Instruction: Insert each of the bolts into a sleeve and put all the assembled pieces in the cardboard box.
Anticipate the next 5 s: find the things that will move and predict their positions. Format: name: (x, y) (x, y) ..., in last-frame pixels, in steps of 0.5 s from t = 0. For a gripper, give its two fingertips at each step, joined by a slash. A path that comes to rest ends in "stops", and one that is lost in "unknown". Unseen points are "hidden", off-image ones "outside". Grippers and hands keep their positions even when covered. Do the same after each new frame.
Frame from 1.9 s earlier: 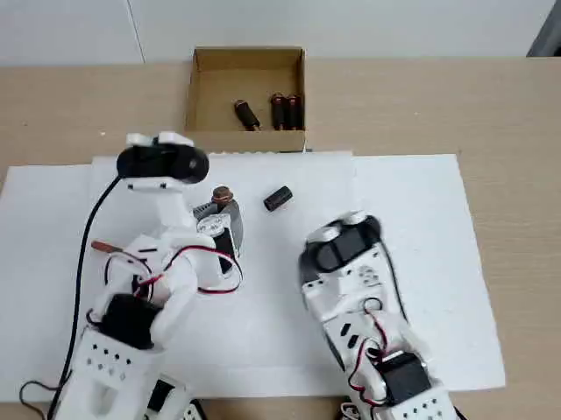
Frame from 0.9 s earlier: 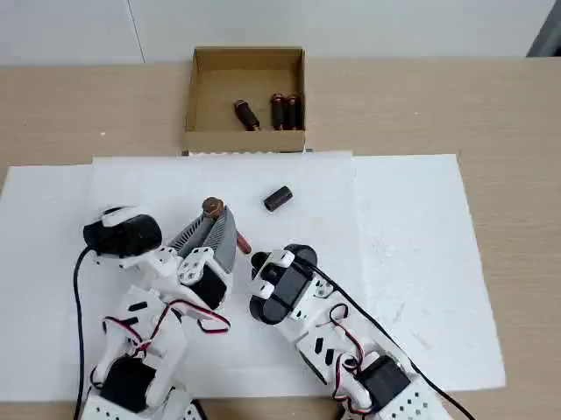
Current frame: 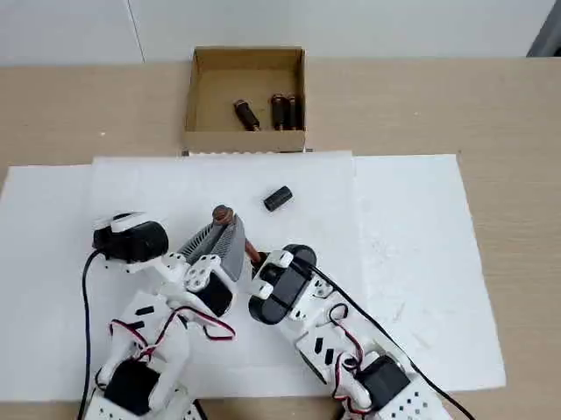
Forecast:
copper bolt: (239, 236) (252, 247) hidden hidden (282, 270) hidden (349, 200) hidden hidden hidden (268, 89)
black sleeve: (265, 266) (265, 266) hidden hidden (277, 265) hidden (347, 195) (311, 115) hidden hidden (267, 91)
left gripper: (217, 221)/(237, 216) (231, 231)/(250, 227) (233, 232)/(256, 231) (235, 232)/(262, 235) (209, 223)/(217, 224) (170, 227)/(179, 227) stops
right gripper: (259, 274)/(273, 262) (259, 274)/(273, 262) (257, 275)/(272, 263) (256, 277)/(271, 264) (270, 271)/(286, 260) (326, 261)/(344, 254) (337, 199)/(357, 195) (303, 120)/(319, 113) (276, 102)/(290, 95) (262, 96)/(282, 70) (261, 101)/(284, 76)

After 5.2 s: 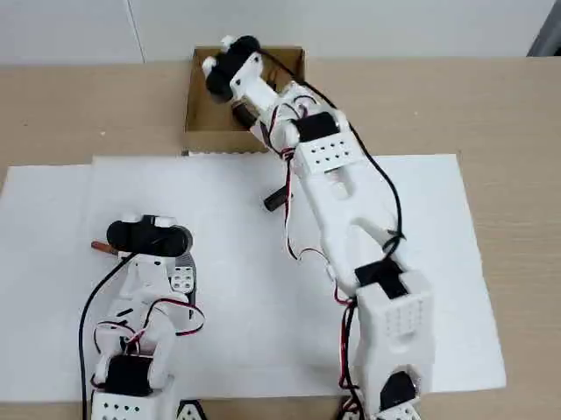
black sleeve: (278, 199) (278, 199) (278, 199) (278, 199) (278, 199) (278, 199) (279, 199) (301, 204) (337, 211) (374, 218) (391, 231)
left gripper: (173, 229)/(181, 229) (173, 229)/(181, 229) (173, 229)/(181, 229) (173, 229)/(181, 229) (173, 229)/(181, 229) (173, 229)/(181, 229) (173, 229)/(181, 229) (166, 230)/(175, 230) (155, 230)/(164, 230) (145, 231)/(153, 231) (133, 229)/(143, 231)
right gripper: (262, 104)/(284, 87) (266, 161)/(292, 145) (262, 174)/(293, 160) (259, 187)/(295, 175) (261, 193)/(293, 187) (263, 198)/(291, 197) (267, 198)/(289, 200) (291, 203)/(311, 206) (327, 211)/(348, 213) (363, 219)/(385, 221) (380, 231)/(402, 234)

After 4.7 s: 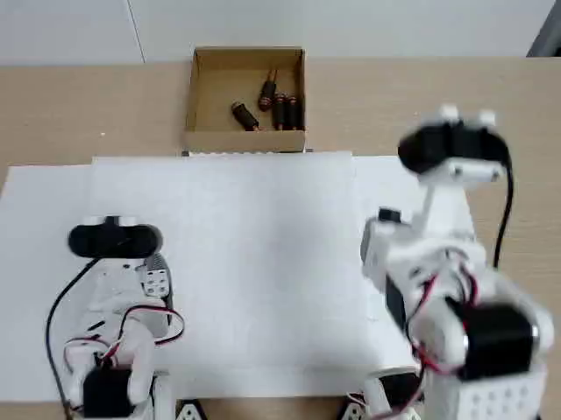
copper bolt: hidden hidden hidden hidden hidden (121, 253) (121, 253) (122, 252) (124, 248) (131, 247) (139, 238)
black sleeve: (388, 221) (393, 238) (397, 255) (398, 267) (395, 270) (394, 270) (394, 264) (394, 259) stops
left gripper: (140, 231)/(149, 231) (127, 228)/(139, 232) (115, 226)/(129, 232) (107, 226)/(120, 238) (107, 231)/(112, 251) (111, 236)/(110, 261) (120, 241)/(116, 265) (124, 245)/(120, 262) (124, 242)/(122, 254) (129, 240)/(129, 253) (137, 232)/(137, 244)
right gripper: (377, 222)/(400, 224) (381, 237)/(404, 241) (386, 253)/(408, 259) (387, 263)/(410, 271) (385, 267)/(407, 273) (383, 267)/(405, 272) (383, 262)/(405, 265) (382, 258)/(404, 260) stops

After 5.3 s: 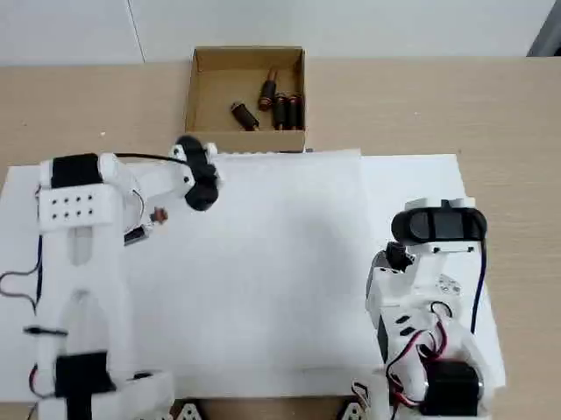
copper bolt: (139, 219) (140, 216) (141, 214) (147, 213) (172, 221) (197, 230) (215, 235) (229, 237) (242, 248) (258, 264) (263, 273)
black sleeve: (397, 256) (391, 257) (386, 258) (381, 258) hidden hidden hidden hidden hidden hidden hidden
left gripper: (137, 213)/(139, 225) (135, 211)/(142, 218) (134, 209)/(146, 210) (137, 209)/(154, 206) (161, 217)/(178, 212) (186, 225)/(202, 219) (204, 230)/(219, 224) (217, 234)/(233, 228) (230, 244)/(246, 239) (243, 257)/(259, 251) (239, 255)/(262, 249)
right gripper: (385, 255)/(408, 256) (379, 256)/(402, 257) (374, 257)/(396, 257) (362, 259)/(384, 257) (324, 262)/(344, 256) (287, 266)/(304, 255) (266, 270)/(282, 257) (258, 274)/(273, 261) stops

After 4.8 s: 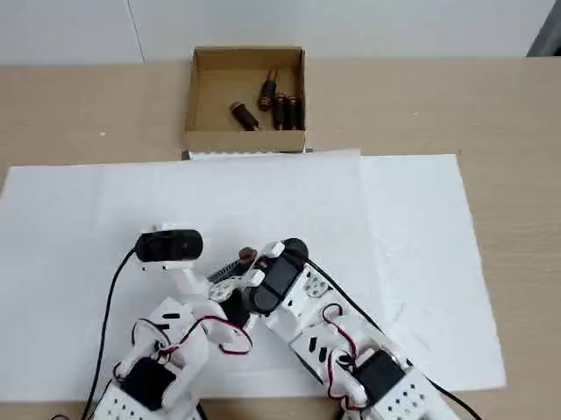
copper bolt: (268, 89) (268, 89) (268, 89) (268, 89) (268, 89) (268, 89) (268, 89) (268, 89) (268, 89) hidden (266, 114)
black sleeve: (267, 91) (267, 91) (267, 91) (267, 91) (267, 91) (267, 91) (267, 91) (267, 91) (267, 91) hidden (266, 111)
copper bolt: (263, 273) hidden (288, 262) hidden hidden (360, 201) hidden hidden hidden hidden (261, 69)
black sleeve: hidden hidden hidden hidden (362, 254) (359, 197) hidden hidden hidden hidden (254, 69)
left gripper: (243, 260)/(260, 253) (232, 247)/(266, 243) (199, 228)/(209, 228) (153, 221)/(161, 220) (161, 230)/(170, 230) stops
right gripper: (254, 276)/(269, 263) (254, 276)/(269, 263) (276, 263)/(293, 252) (331, 252)/(351, 245) (352, 254)/(373, 251) (349, 199)/(369, 196) (323, 156)/(342, 152) (298, 114)/(315, 109) (273, 81)/(290, 74) (254, 87)/(277, 77) (255, 73)/(286, 60)

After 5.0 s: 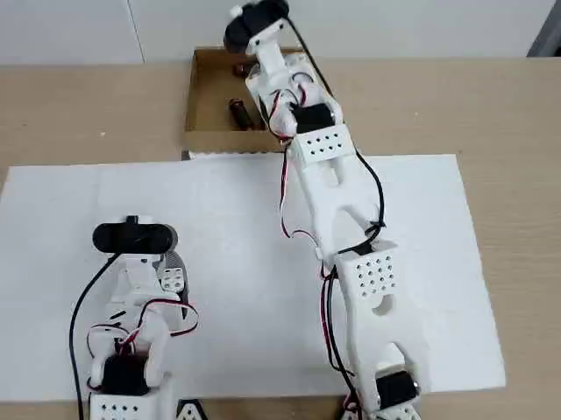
right gripper: (255, 73)/(286, 60) (275, 78)/(296, 68) (301, 67)/(317, 61) (347, 82)/(363, 79) (381, 156)/(394, 155) (373, 211)/(383, 210) (364, 265)/(373, 265) (359, 276)/(368, 276) stops

